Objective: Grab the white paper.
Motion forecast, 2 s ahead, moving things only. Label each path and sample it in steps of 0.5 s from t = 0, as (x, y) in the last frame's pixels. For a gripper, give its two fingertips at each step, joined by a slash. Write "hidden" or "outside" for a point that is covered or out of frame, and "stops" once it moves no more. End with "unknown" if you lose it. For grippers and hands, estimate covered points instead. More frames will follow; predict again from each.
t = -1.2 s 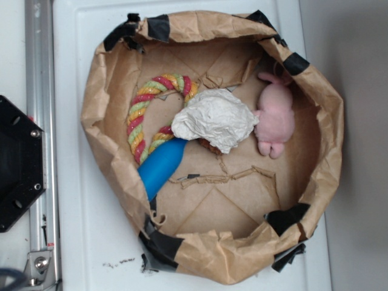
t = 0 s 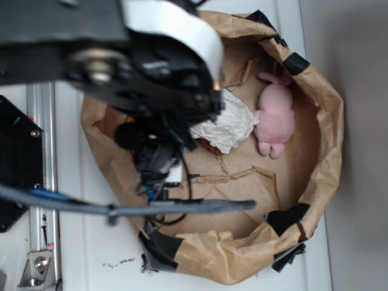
robot's right gripper: (174, 96)/(173, 169) (212, 120)/(209, 178) (234, 113)/(226, 165) (234, 118)/(230, 150) (229, 131)/(227, 149)

